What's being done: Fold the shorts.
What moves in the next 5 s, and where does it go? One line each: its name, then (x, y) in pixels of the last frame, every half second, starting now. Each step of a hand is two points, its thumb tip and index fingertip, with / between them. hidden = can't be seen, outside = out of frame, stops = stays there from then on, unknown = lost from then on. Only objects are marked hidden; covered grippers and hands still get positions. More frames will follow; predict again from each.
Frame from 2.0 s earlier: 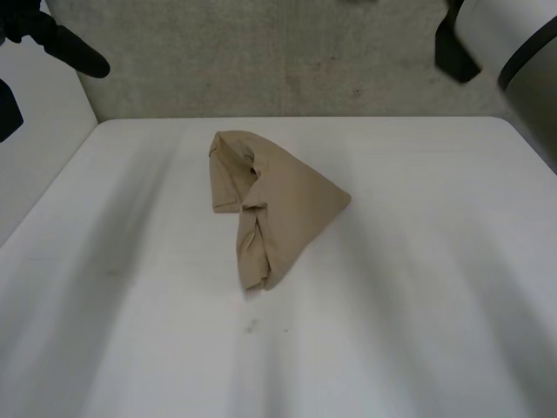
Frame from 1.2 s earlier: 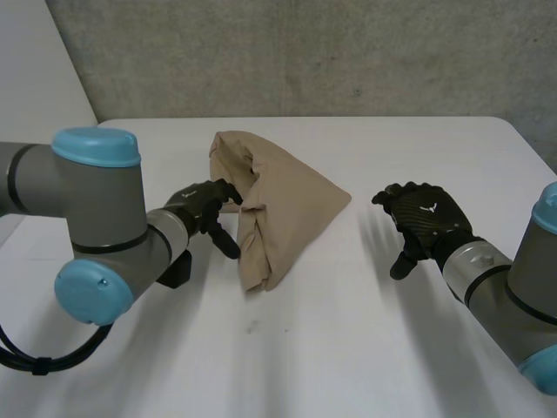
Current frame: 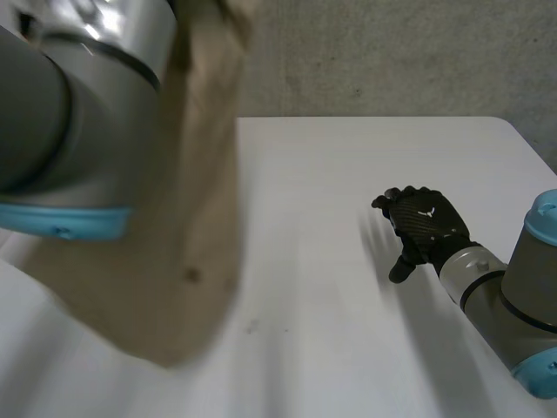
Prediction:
tan shorts: (148, 200) (232, 183) (185, 233) (199, 285) (205, 306) (205, 306) (204, 284) (246, 310) (265, 315) stops
left robot hand: outside outside (238, 179)/(250, 101) (189, 146)/(194, 51) (152, 140)/(156, 43) (151, 233)/(178, 165) (207, 172)/(217, 142) (344, 254)/(367, 212) (257, 239)/(285, 147) (273, 301)/(290, 238) (278, 304)/(289, 263)
right robot hand: (394, 278)/(374, 205) (394, 279)/(373, 206) (405, 257)/(389, 179) (450, 166)/(451, 68) (466, 132)/(476, 29) (442, 168)/(433, 78) (440, 175)/(431, 87) (449, 168)/(435, 78) (434, 210)/(394, 136) (424, 254)/(383, 199) (422, 252)/(389, 216)

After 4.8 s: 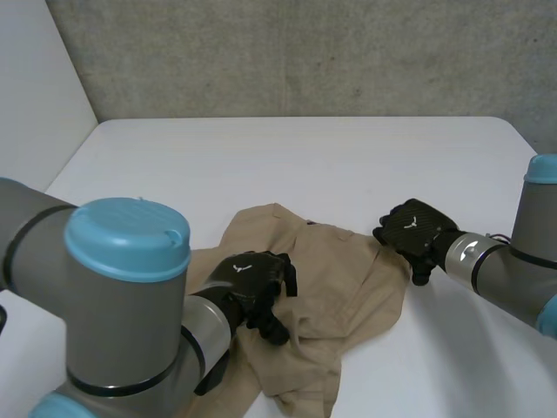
tan shorts: (265, 315) (271, 312) (324, 160) (325, 246) (314, 235) (303, 225) (292, 215) stops
left robot hand: (283, 339)/(292, 293) (270, 253)/(284, 219) (207, 42)/(214, 19) (229, 152)/(237, 120) (215, 201)/(224, 161) (201, 250)/(211, 202) (187, 300)/(198, 243) (190, 295)/(198, 252) (193, 291)/(198, 262) (191, 299)/(198, 269) (189, 291)/(195, 265)
right robot hand: (419, 280)/(377, 236) (428, 210)/(407, 185) outside (426, 139)/(408, 111) (419, 177)/(403, 150) (411, 215)/(398, 189) (404, 253)/(393, 227) (403, 255)/(392, 228) stops

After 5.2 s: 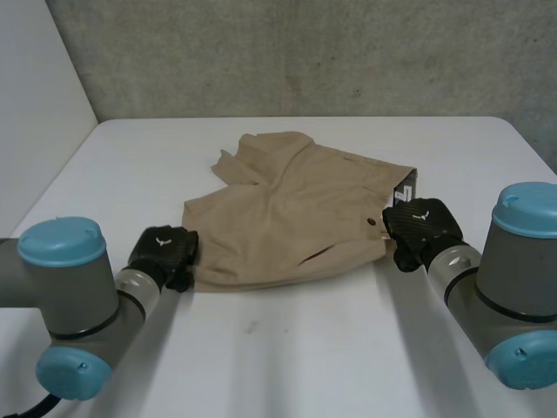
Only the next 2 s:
tan shorts: (292, 212) (291, 226) (298, 259) (298, 26) (299, 203)
left robot hand: (188, 282)/(194, 260) (139, 297)/(151, 273) (183, 265)/(198, 236) outside (183, 266)/(191, 241)
right robot hand: (400, 259)/(389, 231) (423, 276)/(401, 249) (412, 266)/(389, 241) (474, 4)/(453, 0) (405, 240)/(388, 212)

